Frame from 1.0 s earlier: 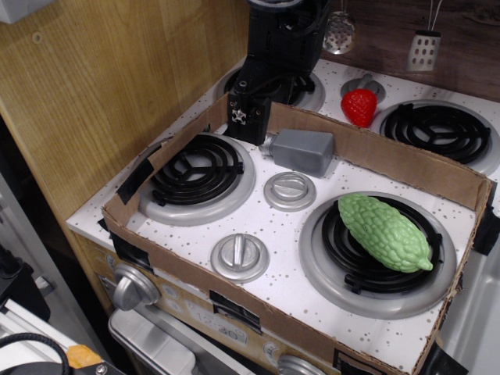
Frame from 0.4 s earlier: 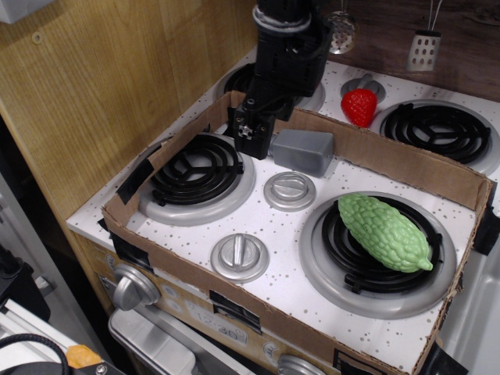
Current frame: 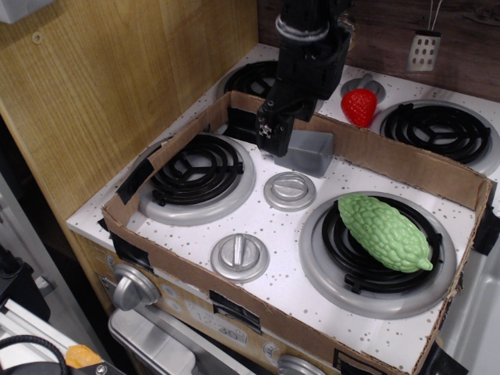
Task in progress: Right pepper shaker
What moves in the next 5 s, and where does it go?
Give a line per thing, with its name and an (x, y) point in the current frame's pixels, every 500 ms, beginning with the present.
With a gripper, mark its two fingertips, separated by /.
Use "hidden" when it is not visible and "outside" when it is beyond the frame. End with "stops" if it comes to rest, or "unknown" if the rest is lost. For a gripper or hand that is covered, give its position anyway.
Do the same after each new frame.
gray pepper shaker with silver cap: (301, 151) (301, 151) (301, 151) (300, 150) (298, 148) (292, 144) (275, 133) (272, 119) (280, 114) (278, 123) (277, 128)
black robot gripper: (278, 155)/(301, 126) (281, 157)/(301, 129) (283, 159)/(302, 132) (283, 159)/(301, 134) (282, 158)/(298, 134) (275, 155)/(291, 132) (258, 140)/(279, 121) (253, 120)/(281, 107) (262, 111)/(293, 102) (260, 118)/(295, 107) (259, 123)/(295, 110)

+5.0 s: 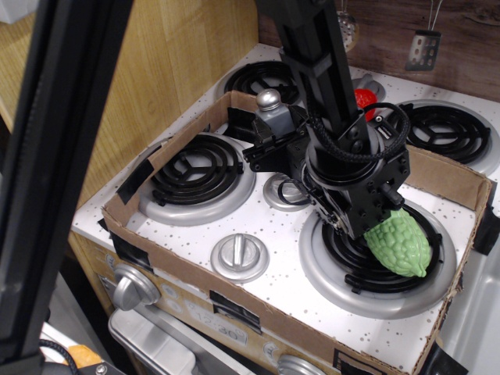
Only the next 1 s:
black robot gripper: (259, 123)/(295, 110) (254, 134)/(300, 118) (248, 136)/(302, 118)

